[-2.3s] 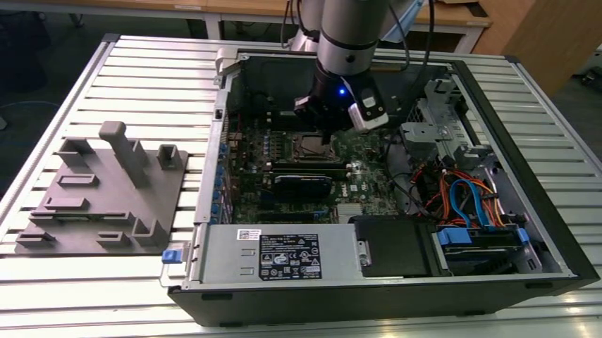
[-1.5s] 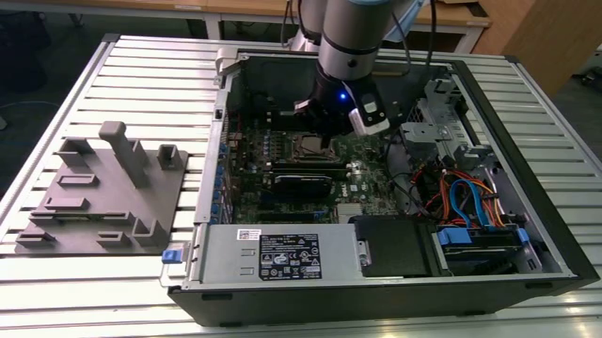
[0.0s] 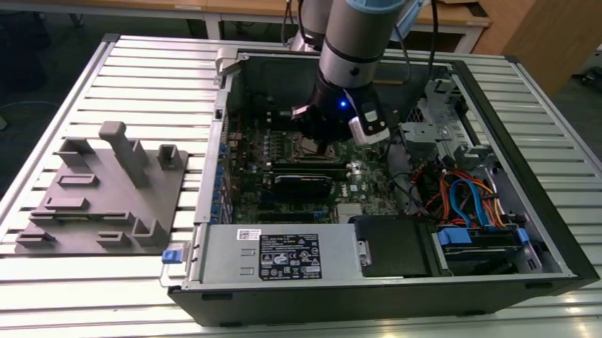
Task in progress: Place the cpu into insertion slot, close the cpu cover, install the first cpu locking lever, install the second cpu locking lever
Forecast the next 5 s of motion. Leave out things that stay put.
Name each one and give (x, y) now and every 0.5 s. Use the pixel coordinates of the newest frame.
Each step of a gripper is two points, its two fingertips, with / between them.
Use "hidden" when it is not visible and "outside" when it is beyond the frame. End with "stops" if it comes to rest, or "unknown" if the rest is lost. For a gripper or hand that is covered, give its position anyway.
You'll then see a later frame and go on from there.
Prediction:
second metal CPU locking lever: (329, 148) (326, 149) (324, 150) (321, 151) (320, 151) (318, 152) (317, 153) stops
gripper: (319, 156)/(319, 156) (317, 157)/(317, 157) (310, 158)/(310, 158) (306, 159)/(306, 159) (304, 159)/(304, 159) (302, 160)/(302, 160) (301, 158)/(301, 158) (300, 158)/(300, 158) (298, 161)/(298, 161) (295, 163)/(295, 163) (295, 164)/(294, 164)

